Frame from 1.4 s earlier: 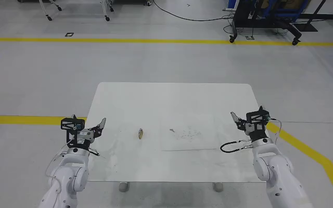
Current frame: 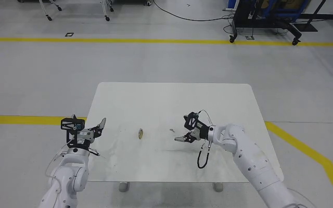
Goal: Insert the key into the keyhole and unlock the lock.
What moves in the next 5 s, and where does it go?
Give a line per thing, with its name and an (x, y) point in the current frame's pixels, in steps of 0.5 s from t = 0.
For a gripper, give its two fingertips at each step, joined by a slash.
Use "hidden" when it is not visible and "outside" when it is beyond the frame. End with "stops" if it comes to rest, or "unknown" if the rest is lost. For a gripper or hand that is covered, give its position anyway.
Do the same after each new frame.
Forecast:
small silver key: (172, 131) (172, 131) (173, 131) (173, 132) (172, 129) (172, 127) (172, 127) (172, 127) (172, 127) (171, 127) (173, 122)
clear plastic sheet: (188, 132) (188, 132) (188, 133) (188, 133) (188, 133) (187, 134) (187, 134) (187, 134) (188, 134) (188, 135) (190, 145)
robot's left gripper: (75, 116)/(108, 120) (75, 116)/(108, 120) (75, 116)/(108, 120) (75, 116)/(108, 120) (75, 116)/(108, 120) (75, 116)/(109, 120) (130, 116)/(152, 133) (145, 118)/(164, 140) (146, 119)/(164, 140) (147, 119)/(165, 140) (146, 115)/(165, 135)
robot's right gripper: (175, 141)/(185, 117) (170, 139)/(174, 127) (168, 136)/(171, 128) (169, 131)/(169, 131) (169, 127)/(169, 127) (170, 127)/(170, 127) (170, 127)/(170, 127) (170, 127)/(170, 127) (170, 127)/(170, 127) (169, 127)/(169, 127) (171, 121)/(171, 121)

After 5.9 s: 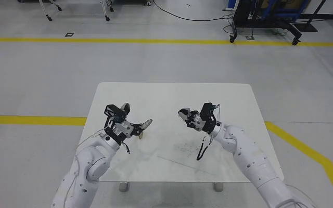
small silver key: (180, 114) (184, 110) (178, 114) (176, 115) (176, 117) stops
robot's left gripper: (128, 105)/(153, 123) (141, 106)/(149, 114) (150, 111)/(149, 119) (166, 117)/(166, 120) (174, 119)/(174, 121) (170, 116)/(171, 118) (171, 117)/(172, 119) (173, 118)/(173, 119) (170, 116)/(170, 116) (170, 118)/(170, 118) (172, 119)/(172, 120)
robot's right gripper: (178, 112)/(178, 112) (185, 105)/(185, 105) (177, 111)/(177, 110) (178, 109)/(178, 109) (175, 111)/(175, 111) (176, 111)/(176, 111) (174, 113)/(174, 113) stops

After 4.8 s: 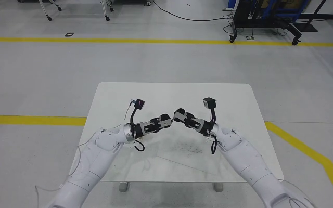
small silver key: (174, 119) (173, 119) (173, 117) (172, 116) (172, 116) (171, 118) (169, 115) (168, 118) (171, 139) (173, 138) (176, 133)
robot's left gripper: (170, 119)/(171, 121) (172, 119)/(173, 120) (173, 120)/(173, 120) (169, 115)/(169, 115) (168, 117)/(169, 119) (170, 117)/(170, 117) (167, 114)/(167, 114) (166, 115)/(166, 115) (170, 139)/(170, 139) stops
robot's right gripper: (174, 113)/(174, 113) (173, 113)/(173, 113) (174, 113)/(174, 113) (173, 114)/(173, 114) (173, 115)/(173, 114) (172, 116)/(172, 116) (173, 118)/(171, 115) (178, 121)/(176, 114) (178, 133)/(174, 130) (174, 138)/(173, 137) (173, 139)/(172, 139)

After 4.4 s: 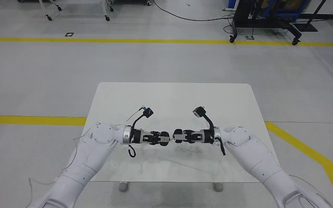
small silver key: (172, 139) (175, 134) (178, 129) (181, 124) (181, 124) (181, 124) (181, 124) (181, 124) (181, 124) (177, 118) (174, 118)
brass padlock: hidden hidden hidden hidden hidden (141, 133) (141, 132) (147, 126) (156, 115) (167, 123) (170, 127)
robot's left gripper: (170, 139)/(170, 139) (171, 139)/(171, 139) (169, 136)/(170, 137) (163, 129)/(165, 134) (138, 127)/(156, 143) (129, 126)/(148, 137) (139, 129)/(145, 133) (142, 130)/(142, 130) (154, 113)/(154, 113) (165, 120)/(165, 120) (171, 126)/(171, 126)
robot's right gripper: (174, 137)/(173, 136) (173, 139)/(173, 139) (173, 137)/(173, 137) (183, 123)/(183, 123) (183, 123)/(183, 123) (183, 123)/(183, 123) (183, 123)/(183, 123) (183, 123)/(183, 123) (183, 123)/(183, 123) (180, 117)/(180, 117) (171, 123)/(171, 123)

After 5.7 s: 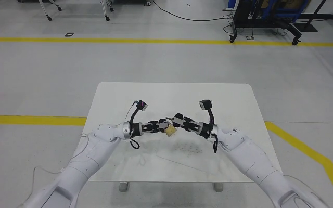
small silver key: (170, 119) (171, 118) (175, 115) (177, 116) (181, 125) (178, 125) (176, 126) stops
brass padlock: (169, 129) (160, 128) (161, 123) (163, 123) (168, 119) (168, 122) (170, 126) (172, 124) stops
robot's left gripper: (169, 124)/(169, 124) (165, 123)/(165, 123) (164, 116)/(164, 116) (166, 119)/(166, 119) (170, 117)/(170, 117) (172, 118)/(172, 117) (177, 124)/(177, 124) (178, 122)/(178, 122) stops
robot's right gripper: (172, 119)/(172, 119) (173, 118)/(173, 118) (179, 115)/(179, 115) (179, 115)/(179, 115) (182, 125)/(182, 125) (180, 122)/(180, 122) (177, 122)/(177, 122) (177, 131)/(177, 131) (178, 132)/(178, 131) (177, 130)/(177, 130) (180, 128)/(180, 128)

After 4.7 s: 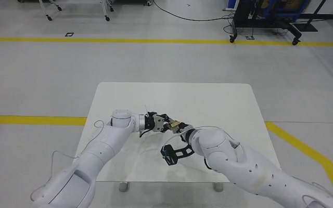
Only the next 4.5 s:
small silver key: (176, 127) (176, 128) (175, 128) (174, 124) (173, 120) (171, 116) (171, 116) (170, 118) (168, 112) (170, 114)
brass padlock: (173, 124) (173, 124) (172, 125) (171, 121) (169, 117) (167, 113) (167, 113) (167, 116) (164, 111) (167, 113)
robot's left gripper: (178, 122)/(178, 122) (179, 123)/(179, 122) (179, 123)/(179, 122) (179, 123)/(179, 123) (175, 117)/(175, 117) (172, 111)/(172, 110) (170, 108)/(170, 108) (173, 113)/(173, 113) (167, 105)/(167, 105) (171, 109)/(171, 109)
robot's right gripper: (178, 129)/(178, 129) (179, 129)/(179, 128) (179, 128)/(178, 128) (178, 127)/(178, 127) (179, 138)/(172, 110) (181, 145)/(177, 117) (173, 129)/(173, 128) (174, 128)/(174, 127) (174, 128)/(173, 113) (173, 123)/(173, 113)

